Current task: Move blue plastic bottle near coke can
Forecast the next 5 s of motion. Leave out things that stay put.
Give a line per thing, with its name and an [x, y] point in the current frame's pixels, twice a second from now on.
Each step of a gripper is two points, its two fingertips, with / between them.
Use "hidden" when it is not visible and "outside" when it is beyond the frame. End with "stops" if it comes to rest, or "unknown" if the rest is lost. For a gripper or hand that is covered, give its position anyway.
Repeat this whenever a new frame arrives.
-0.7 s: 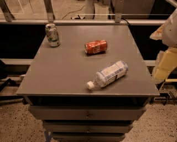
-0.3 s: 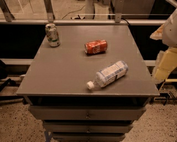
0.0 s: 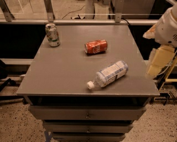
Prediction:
clear plastic bottle with blue label: [108, 75] [108, 75] [108, 75] [108, 75] [108, 75] [108, 77] [108, 79] [115, 76] [121, 73] [124, 71] [126, 67]
robot gripper: [143, 36]/[148, 78] [128, 40]/[136, 76] [118, 45]/[129, 80] [111, 52]/[124, 85] [108, 58]/[122, 90] [108, 64]/[119, 88] [109, 70]/[116, 86] [118, 67]/[123, 84] [123, 64]/[127, 81] [127, 62]/[130, 79] [128, 58]/[131, 75]

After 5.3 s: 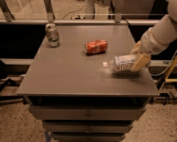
clear plastic bottle with blue label: [127, 63] [124, 60] [123, 56] [122, 51] [119, 48] [118, 48] [118, 48] [117, 48] [115, 46] stops
red coke can: [96, 47] [96, 47] [96, 47] [96, 47] [96, 46] [95, 45] [95, 45] [94, 44] [93, 42] stops
robot gripper: [130, 54]/[132, 70] [127, 52]/[129, 67] [126, 48]/[127, 63] [125, 44]/[126, 59] [123, 41]/[123, 55] [122, 41]/[122, 55] [121, 41]/[121, 55] [120, 41]/[120, 55] [119, 38]/[119, 53] [122, 28]/[121, 58] [127, 24]/[125, 55]

